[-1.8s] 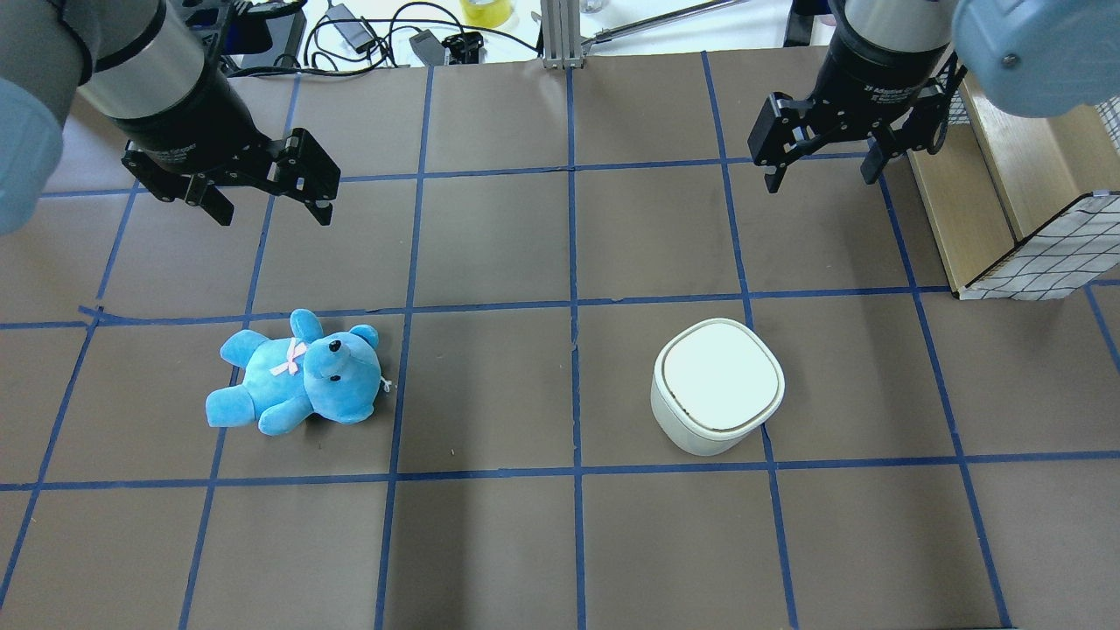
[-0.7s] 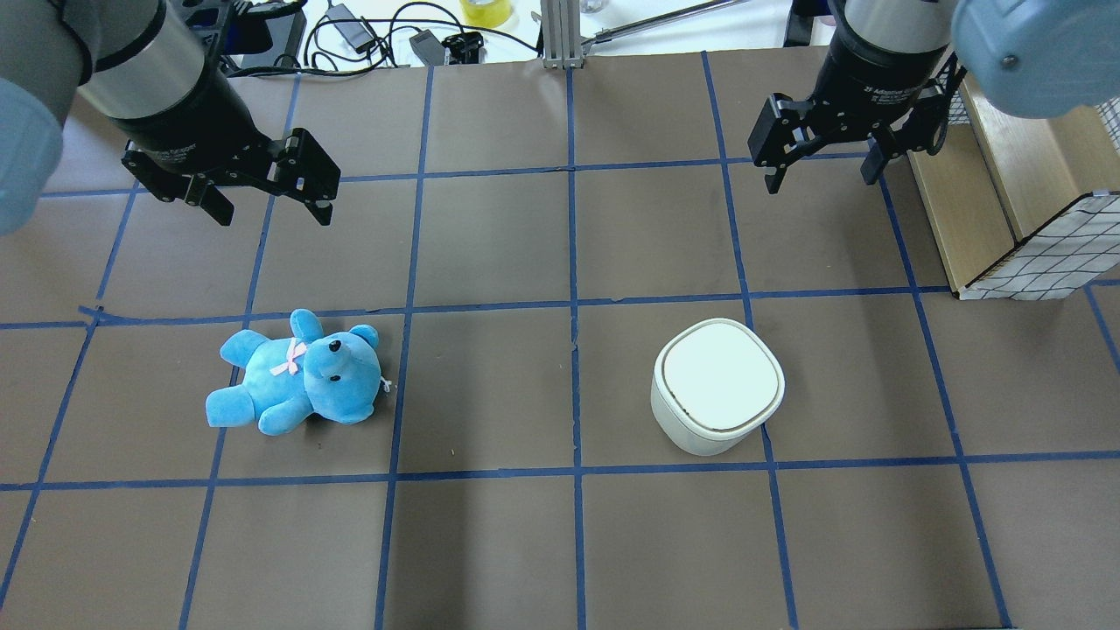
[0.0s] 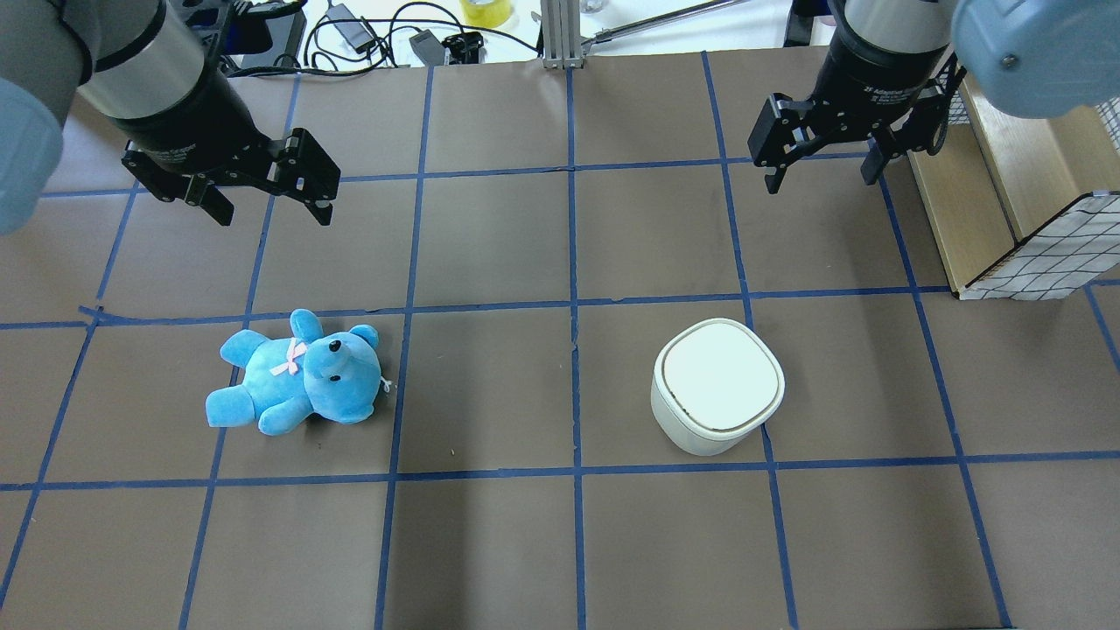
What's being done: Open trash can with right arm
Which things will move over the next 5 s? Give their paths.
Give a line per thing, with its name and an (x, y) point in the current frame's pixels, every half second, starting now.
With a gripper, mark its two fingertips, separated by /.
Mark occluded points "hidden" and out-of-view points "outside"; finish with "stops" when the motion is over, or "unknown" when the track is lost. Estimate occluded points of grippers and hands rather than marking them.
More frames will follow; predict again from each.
robot's right gripper: (774, 185)/(863, 177) (735, 187)/(824, 187) (681, 225)/(734, 230) (667, 302)/(667, 302) (698, 349)/(698, 349) (744, 363)/(744, 363) (742, 376)/(742, 376) (738, 370)/(738, 370) (737, 372)/(737, 372) (736, 362)/(736, 362) (733, 351)/(733, 351)

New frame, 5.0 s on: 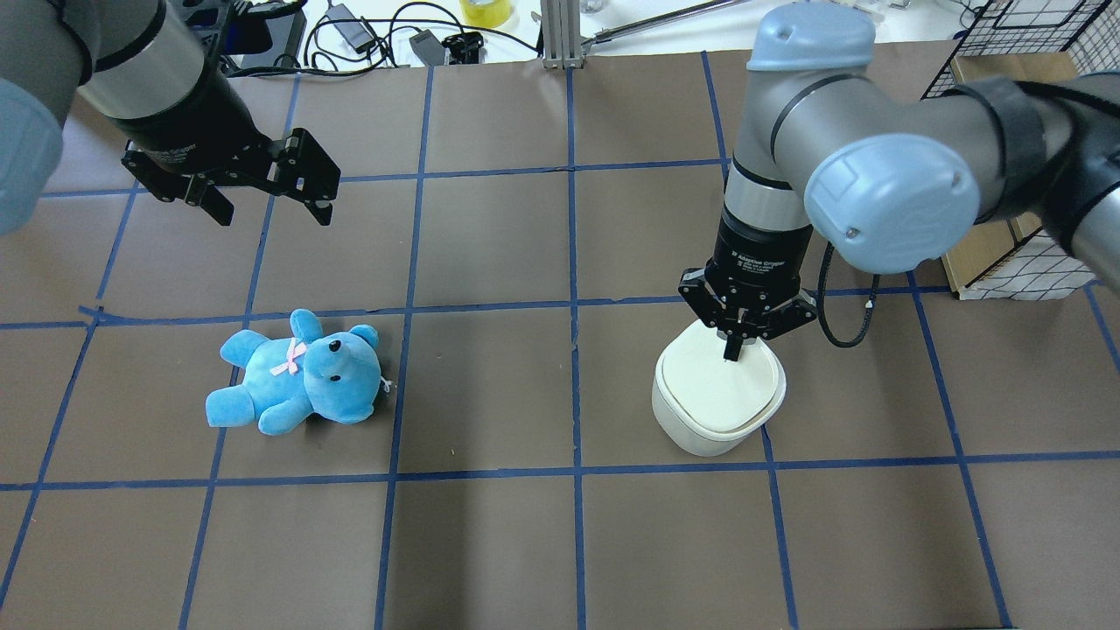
robot's right gripper: (733, 352)/(733, 352) (730, 305)/(731, 306) (741, 252)/(773, 254) (723, 196)/(811, 189) (738, 179)/(827, 166) (735, 180)/(821, 165) (744, 211)/(831, 199) (773, 211)/(865, 205) (776, 205)/(868, 201) stops

